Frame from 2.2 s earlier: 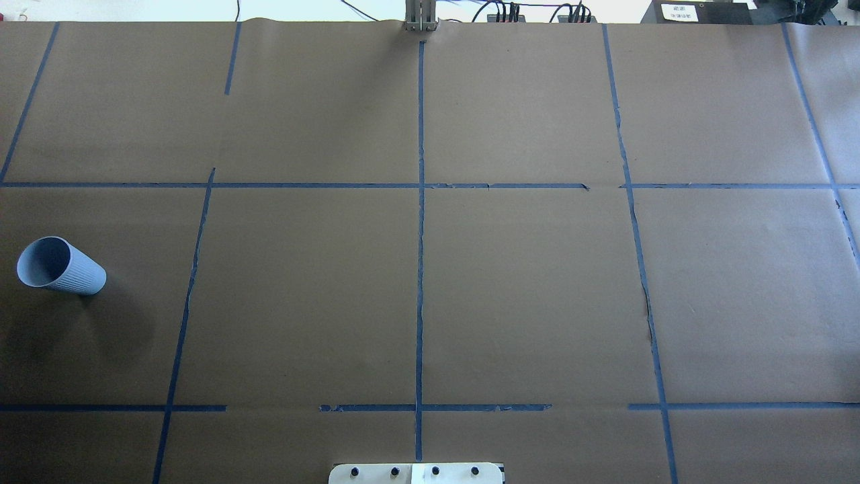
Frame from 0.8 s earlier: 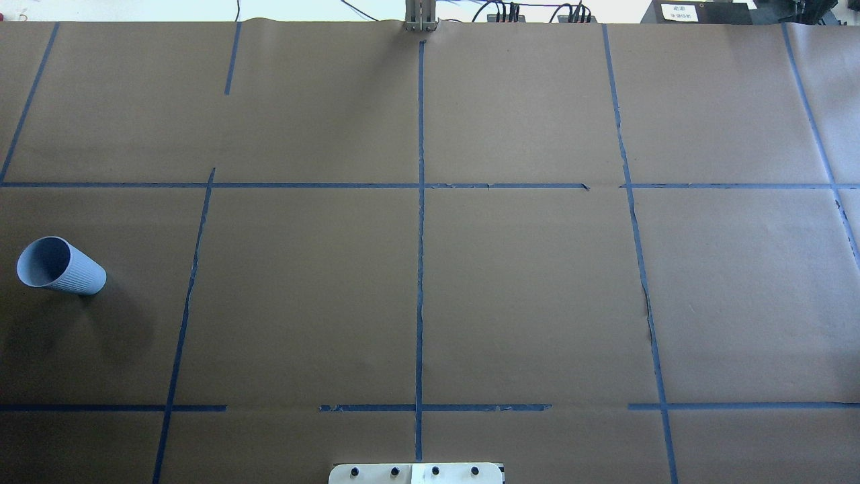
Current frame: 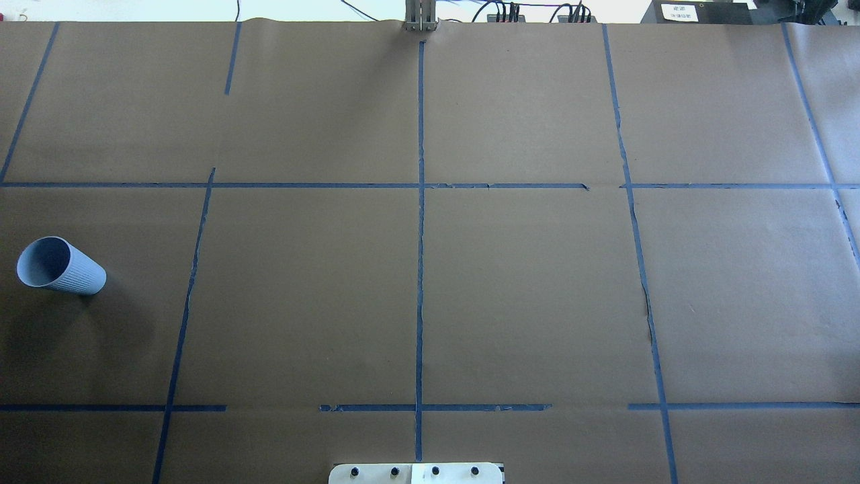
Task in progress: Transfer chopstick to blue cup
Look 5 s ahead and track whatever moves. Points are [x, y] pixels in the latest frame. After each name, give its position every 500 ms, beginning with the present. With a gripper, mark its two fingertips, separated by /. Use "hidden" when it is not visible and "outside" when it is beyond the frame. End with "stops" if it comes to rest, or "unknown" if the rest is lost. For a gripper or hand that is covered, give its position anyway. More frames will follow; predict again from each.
blue cup: [62, 266] [62, 266] [62, 266] [61, 268] [63, 267] [85, 244] [215, 230] [369, 225] [418, 236] [423, 244] [424, 247]
robot's left gripper: outside outside/[28, 244] outside/[49, 268] [9, 278]/[54, 274] [40, 273]/[44, 273] [63, 248]/[66, 248] [212, 225]/[215, 224] [353, 234]/[356, 234] [396, 246]/[398, 245] [399, 254]/[402, 253] [389, 259]/[414, 251]

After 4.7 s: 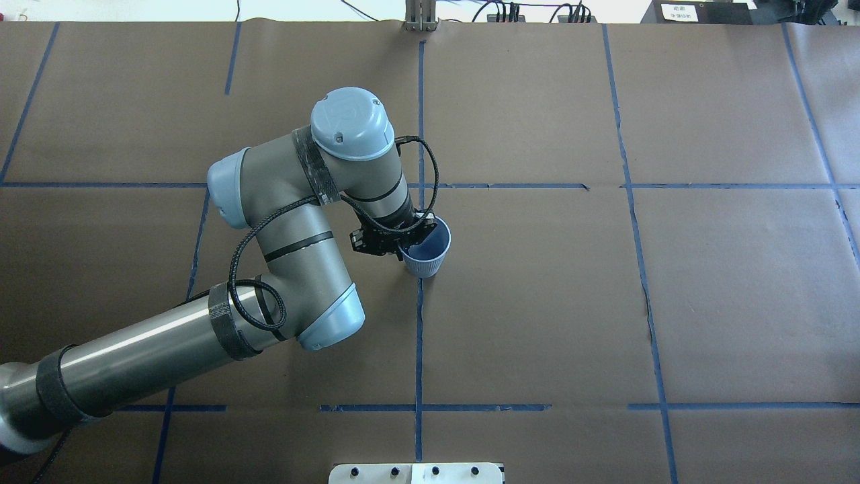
robot's left gripper: [401, 255]/[404, 254] [381, 258]/[417, 247] [362, 242]/[415, 225] [299, 230]/[358, 207] [238, 191]/[297, 170] [230, 183]/[290, 162] [232, 183]/[293, 162] stops

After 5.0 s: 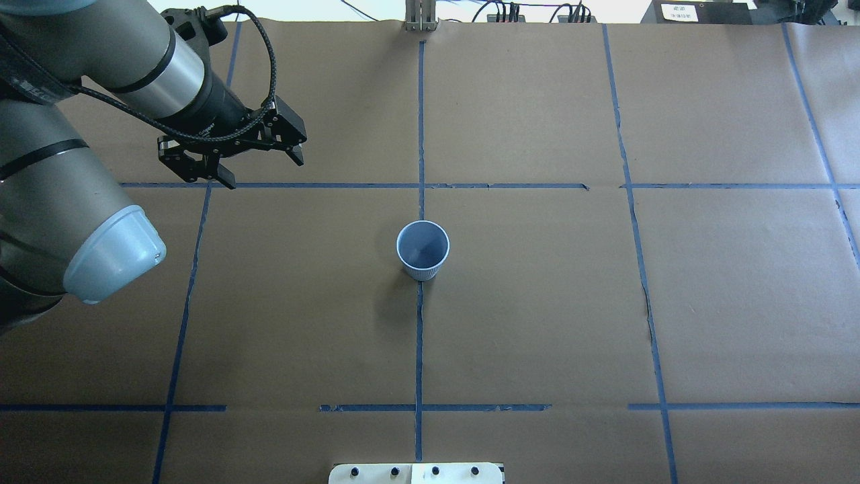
pink chopstick: hidden hidden hidden hidden hidden hidden [541, 93] [475, 130] [422, 183] [421, 196] [421, 209]
robot's left gripper: [236, 182]/[297, 160] [237, 182]/[299, 160] [237, 183]/[299, 161] [236, 184]/[297, 163] [219, 180]/[280, 162] [158, 151]/[222, 141] [92, 135]/[158, 130] [55, 137]/[121, 136] [46, 142]/[113, 141] stops
robot's right gripper: outside outside outside outside outside outside [544, 31]/[550, 31] [461, 89]/[466, 89] [416, 144]/[421, 144] [412, 171]/[417, 171] [403, 180]/[436, 177]

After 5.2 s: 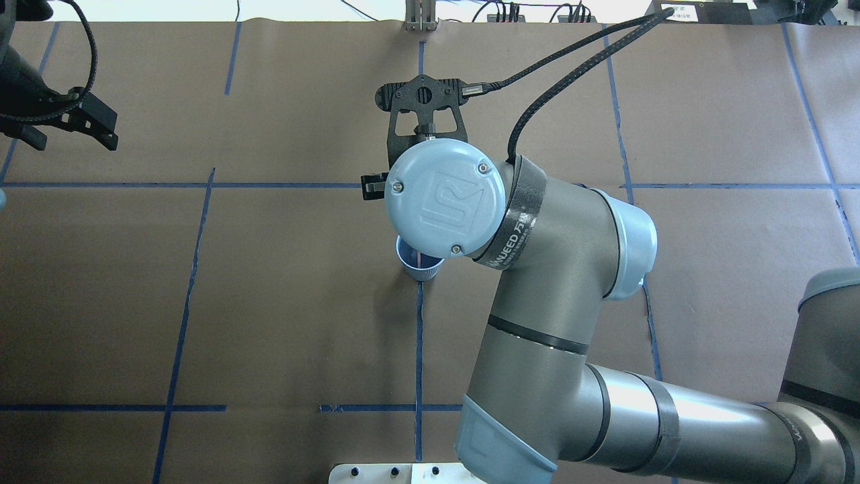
robot's left gripper: [45, 144]/[111, 144] [7, 134]/[74, 138] outside outside outside outside outside outside outside stops
robot's right gripper: [394, 180]/[450, 175] [464, 149]/[531, 145] [630, 109]/[694, 95] [795, 119]/[850, 101] outside outside outside outside outside outside outside

